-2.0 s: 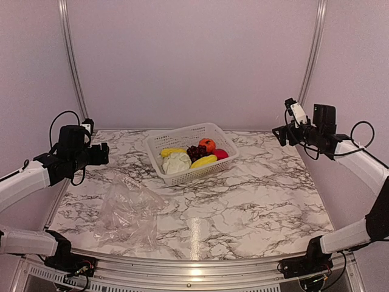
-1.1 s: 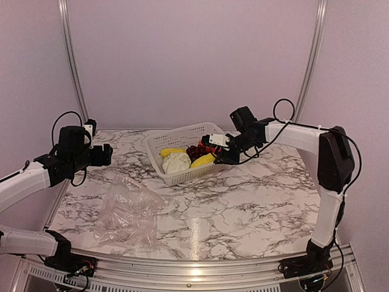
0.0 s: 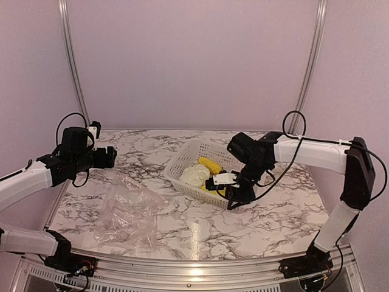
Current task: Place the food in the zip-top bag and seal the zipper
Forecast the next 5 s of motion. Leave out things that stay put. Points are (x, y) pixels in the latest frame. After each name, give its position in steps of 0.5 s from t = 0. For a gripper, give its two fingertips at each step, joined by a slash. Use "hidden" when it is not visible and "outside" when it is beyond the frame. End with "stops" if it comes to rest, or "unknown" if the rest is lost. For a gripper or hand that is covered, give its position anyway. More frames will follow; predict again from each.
white perforated basket: (215, 174) (215, 174) (218, 175) (230, 179) (242, 183) (246, 184) stops
clear zip-top bag: (129, 213) (129, 213) (129, 213) (129, 213) (129, 213) (132, 207) (136, 197) (140, 182) (141, 176) (143, 172) (145, 175)
white cauliflower: (196, 175) (196, 175) (198, 175) (211, 174) (225, 173) (229, 173) stops
purple grape bunch: (224, 178) (225, 179) (226, 180) (234, 187) (241, 193) stops
yellow corn cob: (210, 165) (208, 164) (212, 165) (229, 169) (247, 173) (252, 175) stops
yellow ridged squash: (215, 189) (215, 189) (216, 189) (219, 189) (222, 190) stops
red bell pepper: (239, 193) (240, 193) (240, 195) (239, 202) (238, 209) stops
small orange pumpkin: (244, 177) (244, 178) (246, 180) (253, 192) (260, 203) (263, 207) stops
robot's left gripper: (95, 152)/(116, 153) (97, 153)/(118, 154) (100, 154)/(121, 156) (101, 155)/(122, 158) (107, 160)/(130, 161) (95, 184)/(116, 183) (120, 187)/(122, 186) (138, 153)/(138, 153) (136, 139)/(136, 140) (141, 147)/(141, 147) (144, 152)/(144, 152)
robot's right gripper: (229, 208)/(227, 198) (225, 152)/(228, 144) (223, 151)/(226, 145) (248, 153)/(250, 152) (268, 168)/(275, 168) (259, 143)/(267, 139) (232, 163)/(235, 155) (217, 151)/(219, 144) (194, 157)/(193, 149) (182, 158)/(180, 152) (177, 163)/(176, 158)

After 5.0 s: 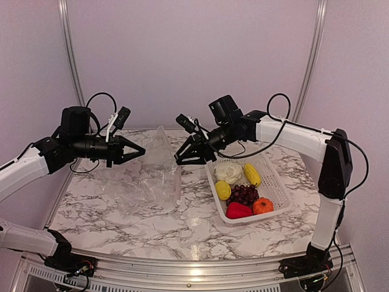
clear zip-top bag: (145, 175) (145, 175) (147, 174) (150, 157) (159, 140) (160, 146) (159, 148) (172, 148) (175, 148) (178, 149) (180, 148)
robot's left gripper: (144, 152)/(144, 152) (145, 152)/(145, 152) (147, 150)/(147, 150) (125, 119)/(139, 124) (149, 136)/(165, 138) (158, 146)/(175, 148) (161, 145)/(172, 146) (150, 139)/(153, 139) (147, 138)/(166, 137) (158, 153)/(177, 151) (168, 158)/(187, 155)
robot's right gripper: (177, 163)/(176, 158) (177, 152)/(178, 148) (175, 157)/(175, 153) (176, 148)/(176, 148) (177, 132)/(177, 132) (173, 141)/(173, 141) (173, 142)/(173, 142) (194, 146)/(195, 146) (197, 141)/(197, 141) (192, 139)/(192, 139) (191, 141)/(191, 141)

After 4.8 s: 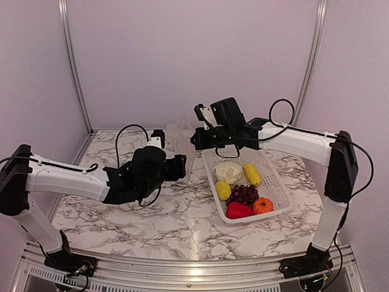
clear zip-top bag: (180, 148) (180, 149) (174, 146) (160, 146) (144, 146) (149, 156) (159, 165) (158, 162) (160, 154) (163, 147) (167, 146)
white cauliflower: (229, 173) (229, 173) (229, 173) (229, 173) (229, 173) (229, 173) (229, 173) (229, 168) (223, 137) (206, 136) (193, 139)
robot's left gripper: (165, 159)/(185, 157) (174, 157)/(184, 155) (155, 145)/(155, 145) (151, 144)/(151, 144) (121, 135)/(121, 135) (150, 164)/(151, 164) (154, 160)/(155, 160) (156, 158)/(156, 158) (158, 152)/(159, 152) (163, 145)/(163, 145) (168, 141)/(168, 141)
robot's right gripper: (191, 141)/(191, 141) (190, 141)/(190, 141) (199, 143)/(199, 143) (187, 148)/(192, 143) (230, 161)/(233, 149) (236, 179)/(237, 161) (234, 184)/(233, 165) (234, 175)/(234, 168) (233, 145)/(234, 138) (212, 137)/(211, 136) (201, 141)/(199, 142)

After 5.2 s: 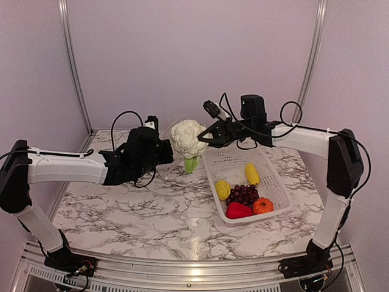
clear zip-top bag: (169, 148) (173, 149) (182, 150) (184, 151) (176, 156) (168, 160) (162, 163) (160, 164) (161, 161) (165, 152) (166, 138)
white cauliflower: (190, 141) (191, 146) (197, 147) (197, 148) (189, 152) (184, 158) (179, 160) (179, 159) (173, 160) (164, 160) (163, 154)
robot's left gripper: (169, 145)/(169, 145) (174, 145)/(174, 144) (183, 149)/(183, 149) (190, 147)/(191, 147) (195, 149)/(195, 149) (183, 143)/(183, 143) (173, 141)/(174, 141) (172, 138)/(172, 138) (168, 141)/(168, 141) (160, 128)/(161, 128) (153, 113)/(153, 113)
robot's right gripper: (199, 139)/(197, 141) (199, 143)/(199, 146) (204, 142)/(205, 146) (201, 144)/(202, 148) (191, 144)/(194, 152) (204, 132)/(206, 142) (198, 152)/(203, 153) (192, 162)/(196, 163) (192, 161)/(192, 161) (192, 141)/(192, 141) (191, 114)/(191, 114)

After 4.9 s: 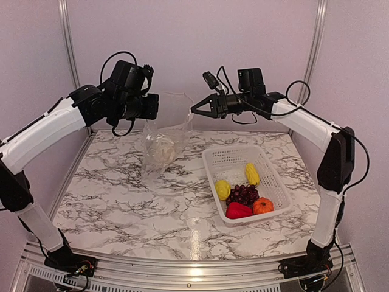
clear zip-top bag: (166, 135) (168, 155) (144, 147) (141, 150) (143, 155) (143, 158) (142, 158) (143, 157) (145, 157) (148, 156) (152, 157)
white cauliflower: (162, 151) (174, 170) (141, 165) (135, 167) (136, 171) (137, 173) (137, 173) (137, 173) (138, 173) (140, 172) (144, 172)
purple grape bunch: (243, 195) (243, 195) (243, 195) (243, 195) (243, 195) (243, 195) (243, 196) (244, 192) (245, 177) (235, 149) (220, 120)
robot's left gripper: (152, 106)/(152, 106) (154, 128)/(154, 128) (138, 115)/(138, 115) (145, 134)/(145, 134) (148, 136)/(148, 136) (146, 135)/(146, 135) (146, 135)/(146, 135) (147, 134)/(147, 134) (150, 132)/(150, 132) (155, 130)/(155, 130) (160, 130)/(160, 130)
robot's right gripper: (192, 111)/(192, 111) (187, 123)/(188, 125) (231, 118)/(234, 117) (242, 159)/(245, 153) (248, 188)/(249, 178) (248, 195)/(248, 180) (247, 201)/(246, 191) (249, 189)/(249, 188) (252, 171)/(252, 169) (246, 143)/(246, 141) (233, 112)/(232, 111)

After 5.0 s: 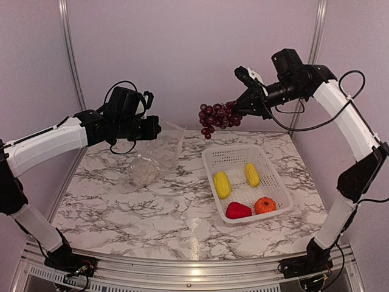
clear zip-top bag: (152, 157) (156, 159) (159, 159) (158, 160) (158, 160) (158, 160) (158, 160) (157, 160) (158, 162) stops
white cauliflower: (144, 172) (150, 172) (154, 173) (157, 174) (157, 174) (157, 174) (157, 174) (157, 174) (159, 174) stops
purple grape bunch: (219, 117) (191, 118) (182, 131) (173, 144) (169, 148) (168, 149) (166, 148) (163, 141) (165, 150) (164, 155) (165, 156)
robot's left gripper: (160, 130)/(160, 130) (163, 128)/(163, 128) (163, 127)/(163, 126) (164, 126)/(164, 126) (168, 129)/(168, 128) (166, 129)/(166, 129) (163, 127)/(164, 127) (157, 127)/(157, 127) (155, 135)/(156, 135) (152, 138)/(153, 138) (154, 138)/(154, 138)
robot's right gripper: (232, 111)/(232, 110) (205, 111)/(205, 109) (192, 124)/(192, 123) (175, 144)/(175, 142) (174, 141)/(174, 139) (172, 145)/(172, 140) (174, 154)/(173, 138) (173, 141)/(179, 126) (164, 137)/(172, 125) (190, 145)/(194, 142) (178, 153)/(181, 151)

